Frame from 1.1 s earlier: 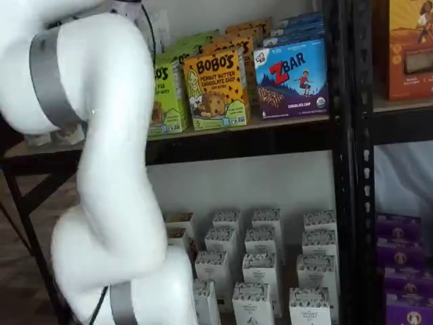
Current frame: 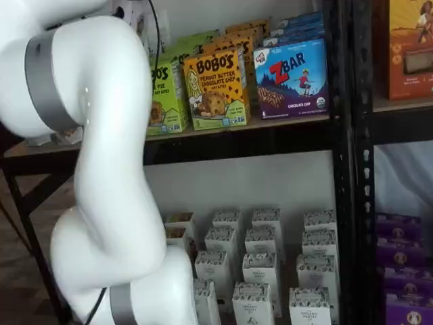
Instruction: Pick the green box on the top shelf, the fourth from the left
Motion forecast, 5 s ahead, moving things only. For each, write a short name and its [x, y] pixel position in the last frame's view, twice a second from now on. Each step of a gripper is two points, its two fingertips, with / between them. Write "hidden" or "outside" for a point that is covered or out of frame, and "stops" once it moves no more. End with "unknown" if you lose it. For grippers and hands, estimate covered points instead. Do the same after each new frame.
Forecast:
robot gripper: [91, 88]/[146, 81] [97, 90]/[147, 84] [102, 93]/[149, 86] [107, 95]/[150, 88] [111, 95]/[152, 88] [114, 95]/[154, 89] [116, 95]/[156, 89] [118, 95]/[156, 89] stops

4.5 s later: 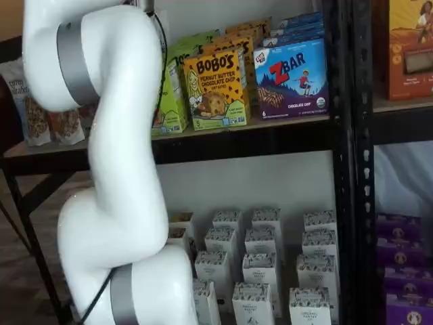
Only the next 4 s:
green Bobo's oat bites box: [153, 97] [153, 97] [152, 97] [152, 97] [151, 96] [149, 94] [147, 92] [145, 91] [142, 89]
robot gripper: [120, 95]/[157, 89] [120, 95]/[157, 89] [120, 95]/[156, 89] [120, 95]/[156, 89] [119, 93]/[155, 87] [117, 91]/[154, 85] [114, 89]/[152, 83] [110, 87]/[150, 81] [105, 85]/[148, 79]

